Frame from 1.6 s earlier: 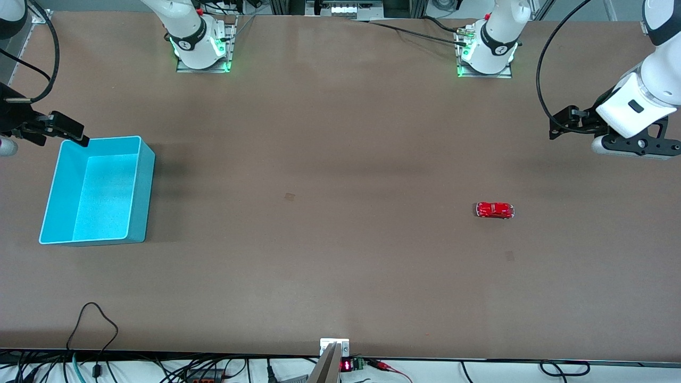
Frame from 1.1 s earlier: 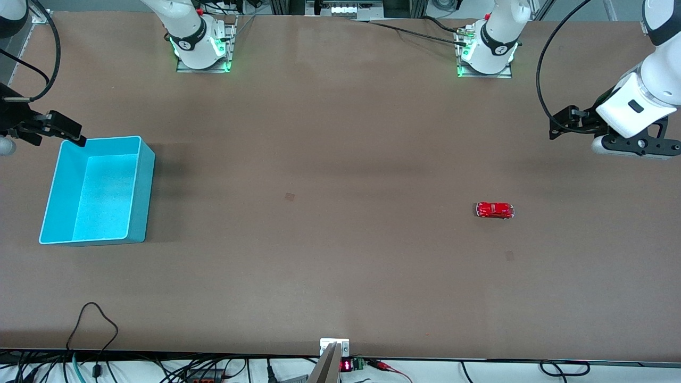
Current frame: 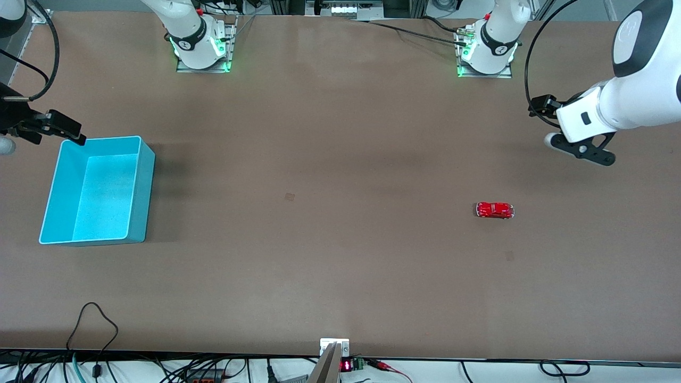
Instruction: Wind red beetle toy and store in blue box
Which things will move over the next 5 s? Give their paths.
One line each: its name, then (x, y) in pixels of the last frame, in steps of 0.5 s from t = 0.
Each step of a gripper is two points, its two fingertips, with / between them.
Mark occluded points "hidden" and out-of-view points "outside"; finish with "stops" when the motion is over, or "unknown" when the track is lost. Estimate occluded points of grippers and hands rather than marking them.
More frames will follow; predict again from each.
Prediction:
red beetle toy car: (495, 211) (495, 211) (495, 211) (495, 211) (495, 211) (495, 211) (495, 211) (494, 211) (494, 212) (497, 213) (519, 213)
robot's left gripper: (533, 113)/(568, 126) (521, 119)/(545, 143) (508, 136)/(521, 164) (499, 149)/(506, 178) (492, 166)/(497, 194) (482, 180)/(487, 207) (500, 195)/(506, 222) (497, 203)/(500, 219) (497, 205)/(499, 218) (500, 205)/(502, 218) (520, 206)/(523, 218)

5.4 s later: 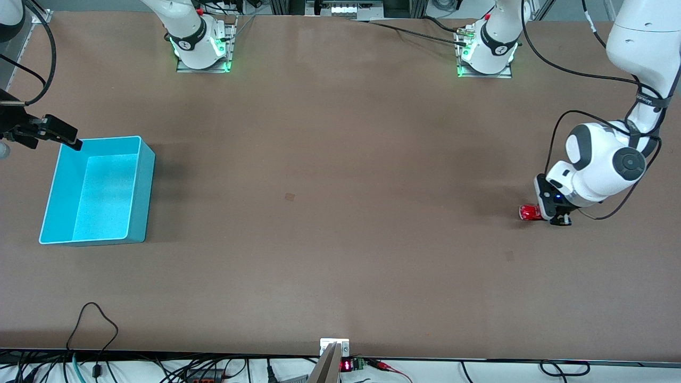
red beetle toy car: (537, 213) (545, 213) (530, 212) (445, 209) (316, 204) (199, 198) (173, 197) stops
robot's left gripper: (542, 205)/(545, 218) (550, 206)/(553, 218) (548, 203)/(553, 222) (563, 182)/(571, 211) (572, 147)/(591, 176) (565, 140)/(595, 161) (551, 139)/(588, 150) (555, 151)/(596, 151) (561, 155)/(600, 152) (553, 143)/(593, 143) (549, 138)/(589, 138)
robot's right gripper: (40, 146)/(78, 147) (40, 146)/(78, 147) (40, 146)/(79, 147) (41, 147)/(79, 149) (40, 148)/(79, 149) (41, 148)/(79, 149) (40, 149)/(78, 150) (65, 159)/(103, 158) (95, 182)/(129, 176) (127, 200)/(155, 183) (150, 212)/(165, 184)

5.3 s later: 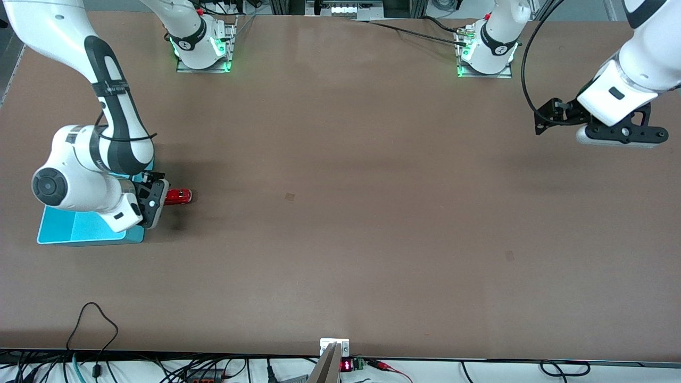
red beetle toy car: (173, 197) (173, 197) (173, 197) (173, 197) (170, 197) (156, 199) (140, 201) (101, 196) (98, 197) (111, 197) (112, 199)
robot's left gripper: (539, 131)/(580, 133) (549, 129)/(591, 131) (543, 141)/(584, 143) (540, 156)/(581, 158) (546, 152)/(588, 154) (556, 152)/(598, 153) (552, 149)/(594, 150) (552, 142)/(593, 143) stops
robot's right gripper: (160, 215)/(169, 187) (170, 215)/(174, 186) (173, 212)/(175, 185) (177, 208)/(179, 184) (177, 206)/(178, 193) (160, 217)/(169, 205) (136, 203)/(150, 200) (94, 202)/(108, 203) (98, 201)/(111, 201) (109, 202)/(122, 202) (108, 201)/(127, 203)

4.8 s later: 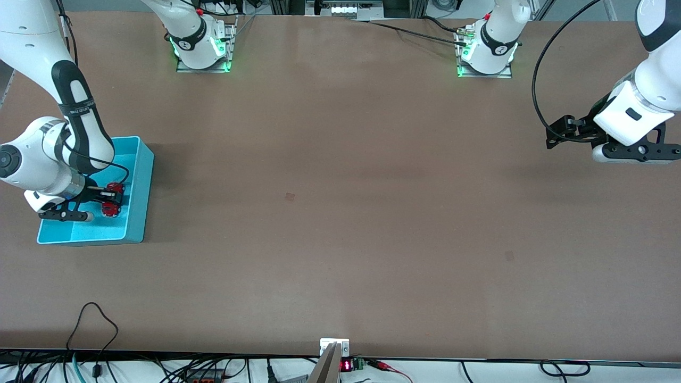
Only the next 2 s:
robot's left gripper: (550, 145)/(590, 146) (553, 140)/(594, 141) (554, 137)/(595, 138) (555, 138)/(597, 139) (568, 129)/(611, 129)
robot's right gripper: (111, 203)/(124, 204) (91, 203)/(117, 205) (47, 196)/(79, 197) (37, 161)/(71, 161) (28, 151)/(67, 153)

